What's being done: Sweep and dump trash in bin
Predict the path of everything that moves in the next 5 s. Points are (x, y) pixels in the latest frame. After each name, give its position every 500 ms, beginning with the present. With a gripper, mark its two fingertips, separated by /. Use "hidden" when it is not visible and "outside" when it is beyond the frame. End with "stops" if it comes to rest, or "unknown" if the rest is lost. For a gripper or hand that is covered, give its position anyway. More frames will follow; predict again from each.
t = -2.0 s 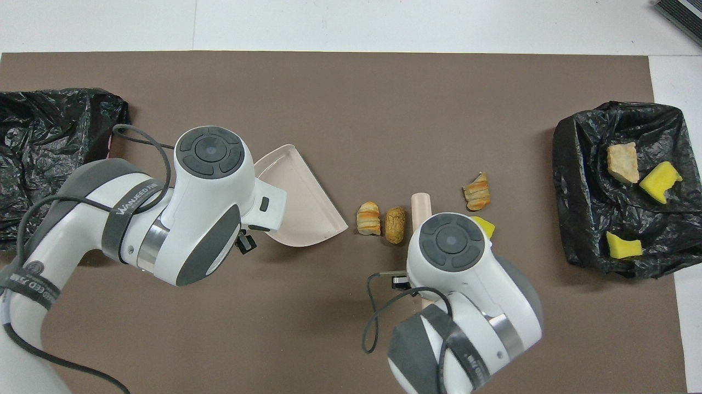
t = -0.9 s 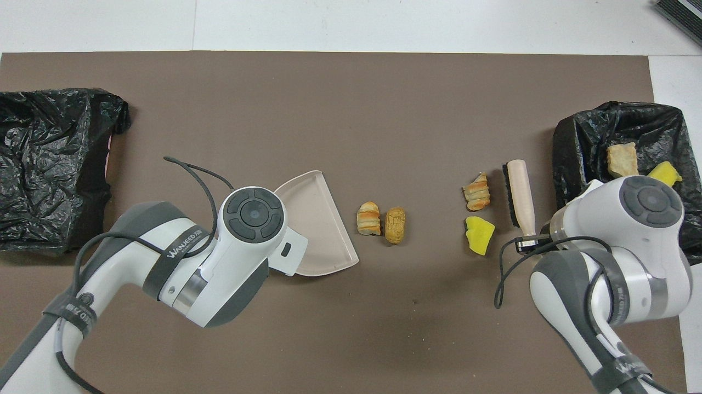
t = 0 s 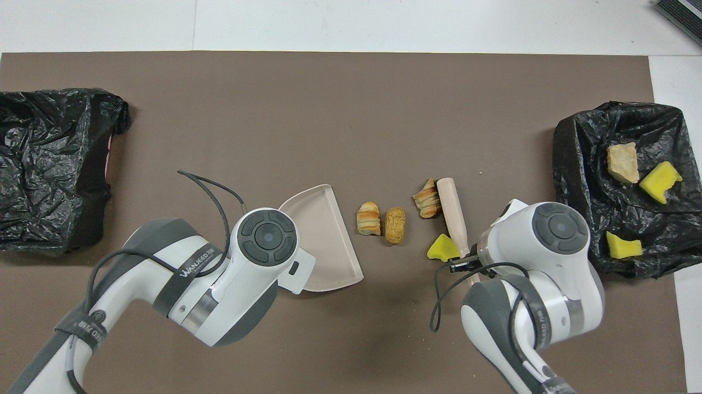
beige dustpan: (307, 244) (306, 247) (306, 247) (306, 248) (307, 251) (307, 251) (307, 251) (305, 251) (298, 245) (250, 226) (139, 194)
beige hand brush: (462, 246) (397, 253) (370, 261) (385, 261) (448, 269) (465, 296) (434, 298) (371, 299) (370, 294) (382, 295) (364, 305)
striped croissant piece: (369, 219) (348, 220) (314, 233) (300, 235) (301, 236) (301, 236) (301, 236) (301, 237) (292, 230) (245, 208) (136, 172)
striped pastry piece: (428, 199) (368, 203) (334, 212) (323, 213) (327, 217) (327, 217) (327, 217) (327, 218) (319, 209) (278, 187) (178, 149)
brown bread roll: (395, 224) (375, 240) (349, 243) hidden (301, 266) (301, 266) (301, 266) hidden hidden (234, 243) (116, 214)
yellow sponge piece: (443, 248) hidden hidden hidden (424, 253) (422, 254) (403, 263) (342, 267) (314, 262) (266, 248) (156, 223)
robot's left gripper: (255, 267)/(251, 254) (253, 271)/(249, 258) (253, 271)/(249, 258) (253, 271)/(249, 257) (251, 268)/(249, 254) (252, 267)/(249, 253) (252, 267)/(250, 253) (251, 269)/(249, 256) (251, 269)/(248, 255) (193, 238)/(192, 222) (37, 199)/(37, 179)
robot's right gripper: (471, 263)/(460, 266) (405, 271)/(394, 273) (358, 284)/(347, 285) (393, 283)/(382, 284) (458, 293)/(446, 294) (476, 320)/(464, 320) (449, 320)/(438, 322) (371, 323)/(360, 324) (363, 321)/(352, 322) (407, 316)/(395, 318) (364, 336)/(352, 337)

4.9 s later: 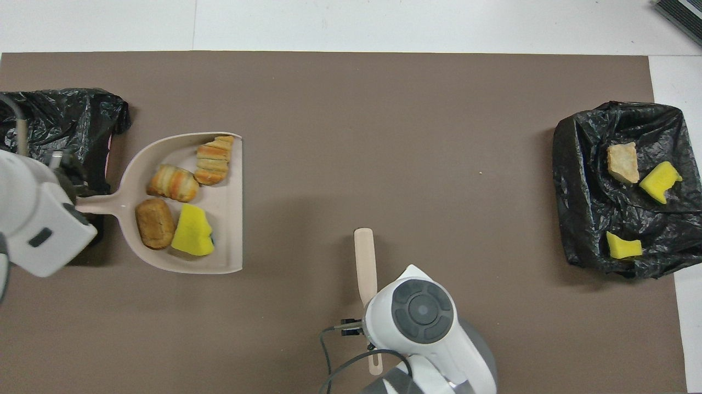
beige dustpan: (175, 204) (47, 170) (11, 173) hidden hidden hidden hidden hidden (45, 120) (133, 113) (207, 113)
beige hand brush: (370, 301) (350, 315) stops
striped croissant piece: (173, 183) (42, 146) hidden hidden hidden (66, 134) (69, 133) (71, 132) hidden hidden hidden
striped pastry piece: (214, 160) (88, 121) hidden hidden (40, 160) (52, 166) (61, 171) (60, 171) hidden hidden hidden
brown bread roll: (155, 223) (21, 191) hidden hidden hidden (50, 184) (51, 196) (50, 208) (50, 207) hidden hidden
yellow sponge piece: (193, 231) (62, 202) hidden hidden hidden (0, 214) (0, 214) (0, 214) (0, 214) hidden hidden
robot's left gripper: (90, 215)/(90, 196) outside outside outside outside outside outside outside outside (86, 176)/(69, 163) (193, 176)/(176, 170)
robot's right gripper: (380, 325)/(368, 326) (355, 342)/(342, 342) (392, 320)/(345, 320) (462, 262)/(410, 266) (581, 202)/(527, 214) (650, 193)/(594, 202) (660, 205)/(599, 209) (657, 207)/(596, 210) (654, 213)/(594, 214) stops

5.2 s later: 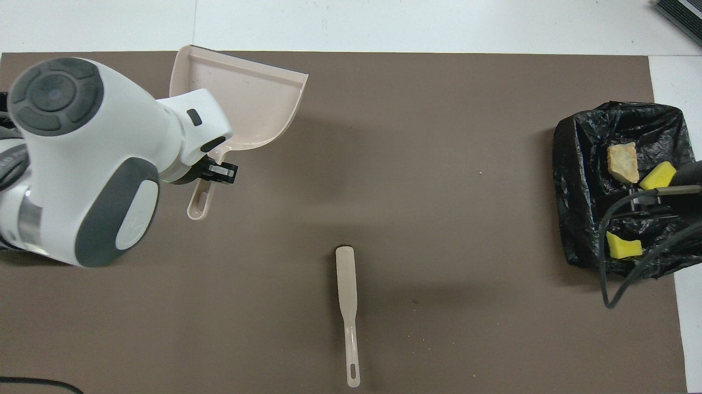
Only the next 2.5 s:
beige dustpan: (230, 114) (306, 133) (326, 140) (334, 143) stops
robot's left gripper: (219, 175)/(203, 170) (308, 187)/(294, 186) (340, 191)/(327, 192) (353, 187)/(335, 189) (341, 180)/(298, 175) (211, 170)/(154, 160)

